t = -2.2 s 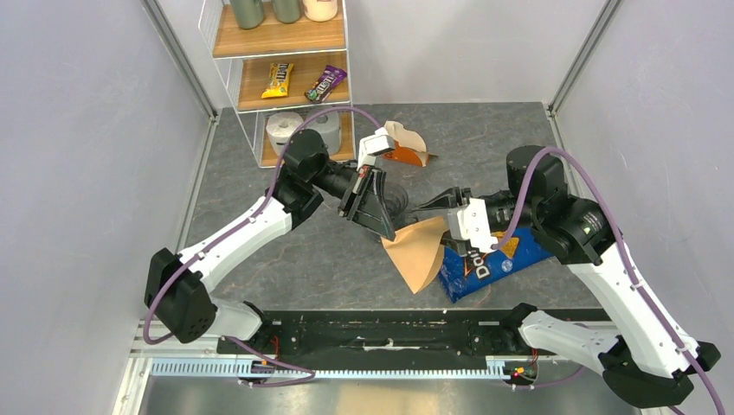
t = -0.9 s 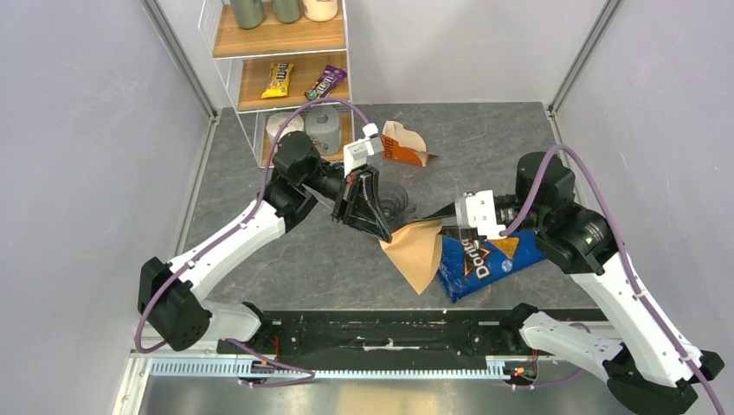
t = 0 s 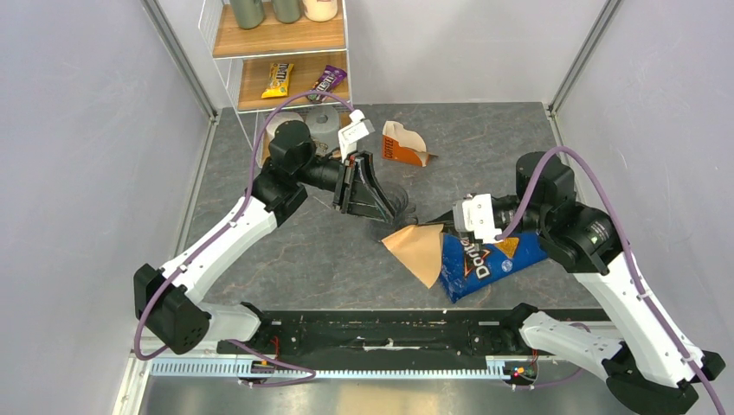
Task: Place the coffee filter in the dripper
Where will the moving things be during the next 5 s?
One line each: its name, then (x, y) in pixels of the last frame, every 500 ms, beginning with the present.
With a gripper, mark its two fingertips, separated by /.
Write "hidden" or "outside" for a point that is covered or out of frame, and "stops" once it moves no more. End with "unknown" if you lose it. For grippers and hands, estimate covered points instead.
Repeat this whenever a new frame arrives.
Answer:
brown paper coffee filter: (419, 251) (417, 248) (418, 247) (418, 246) (419, 245) (422, 244) (422, 244) (422, 246) (426, 249) (424, 227) (418, 170)
robot's left gripper: (396, 214)/(393, 218) (399, 218)/(396, 224) (398, 226)/(398, 226) (398, 222)/(398, 226) (400, 225)/(400, 225) (401, 227)/(400, 229) (398, 232)/(398, 232) (398, 233)/(398, 233) (403, 236)/(403, 236) (401, 207)/(395, 218) (347, 135)/(366, 144)
robot's right gripper: (418, 225)/(418, 225) (416, 222)/(416, 222) (417, 220)/(417, 220) (418, 221)/(418, 221) (417, 218)/(417, 218) (418, 219)/(418, 219) (419, 228)/(417, 215) (417, 236)/(414, 216) (415, 233)/(412, 219) (415, 218)/(415, 218) (432, 159)/(432, 159)

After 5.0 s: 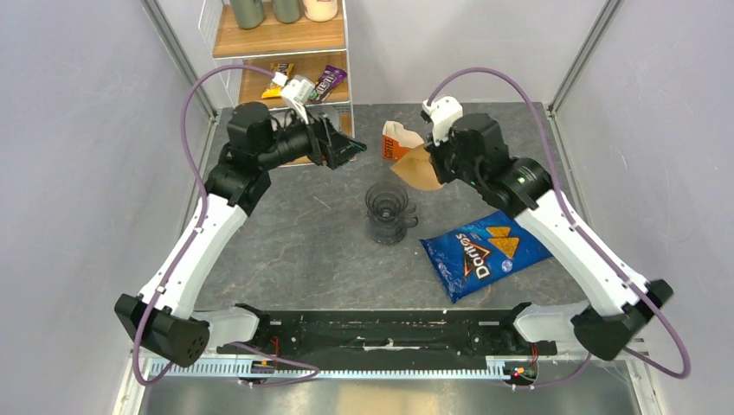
brown paper coffee filter: (417, 169) (417, 161) (417, 155) (412, 154) (407, 157) (403, 158) (401, 159) (400, 162) (400, 163) (402, 168) (404, 172)
robot's left gripper: (348, 136)/(366, 145) (370, 141)/(395, 154) (375, 138)/(401, 154) (380, 133)/(407, 150) (382, 135)/(404, 149) (393, 145)/(398, 148) (400, 150)/(400, 150) (402, 153)/(402, 153) (403, 155)/(403, 155) (384, 153)/(395, 160) (380, 157)/(398, 170)
robot's right gripper: (432, 159)/(432, 159) (440, 150)/(440, 150) (433, 149)/(433, 149) (425, 149)/(425, 149) (419, 152)/(419, 152) (416, 149)/(416, 149) (408, 149)/(408, 149) (406, 150)/(406, 150) (407, 154)/(407, 154) (416, 157)/(416, 157) (415, 164)/(415, 164)

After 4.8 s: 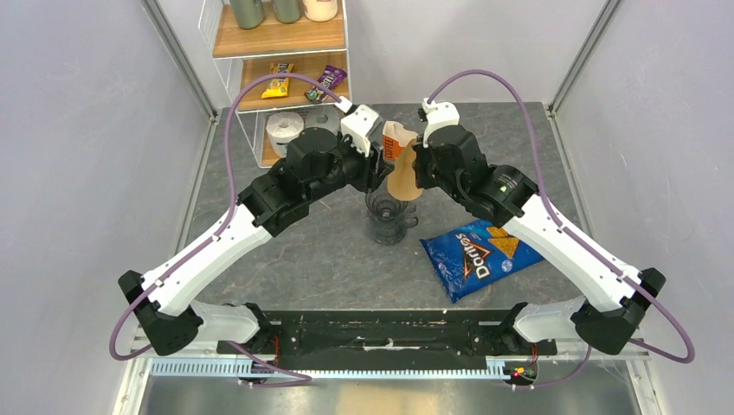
brown paper coffee filter: (405, 173) (402, 169) (399, 166) (399, 167) (396, 168) (391, 173) (388, 183) (385, 193) stops
robot's left gripper: (381, 157)/(394, 165) (378, 153)/(397, 164) (384, 154)/(400, 162) (385, 154)/(396, 159) (383, 159)/(384, 159) (379, 173)/(379, 173) (380, 183)/(380, 183) (374, 187)/(374, 187) (362, 188)/(376, 189) (346, 190)/(351, 189) (328, 168)/(331, 166)
robot's right gripper: (416, 164)/(416, 164) (412, 161)/(412, 161) (411, 161)/(411, 161) (413, 161)/(413, 161) (414, 163)/(414, 163) (395, 171)/(420, 165) (411, 182)/(441, 168) (413, 185)/(441, 175) (407, 181)/(433, 170) (398, 188)/(407, 181) (381, 204)/(387, 198)

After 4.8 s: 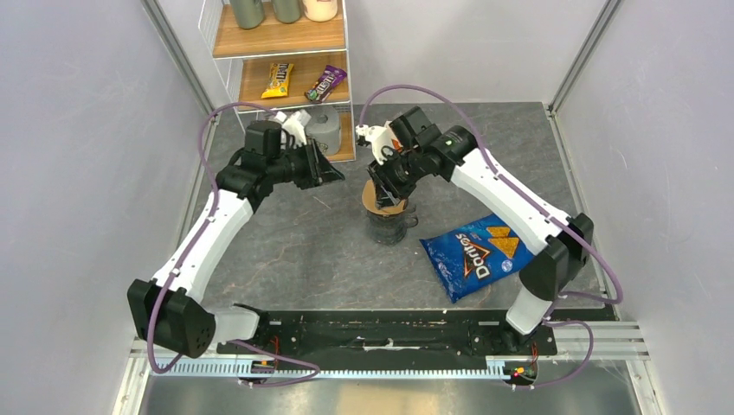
robot's left gripper: (339, 177)/(343, 176) (316, 161)/(318, 160) (315, 162)/(317, 160) (316, 164)/(318, 163) (316, 164)/(318, 163) (316, 165)/(318, 164) (316, 165)/(318, 164) (317, 165)/(319, 164) (317, 166)/(319, 165) (313, 158)/(315, 157) (301, 158)/(316, 158)
robot's right gripper: (379, 205)/(384, 199) (384, 206)/(388, 200) (387, 213)/(390, 208) (388, 211)/(389, 210) (388, 212)/(388, 212) (388, 214)/(388, 214) (386, 212)/(386, 212) (385, 208)/(385, 208) (383, 197)/(383, 197) (396, 167)/(396, 167) (462, 161)/(462, 161)

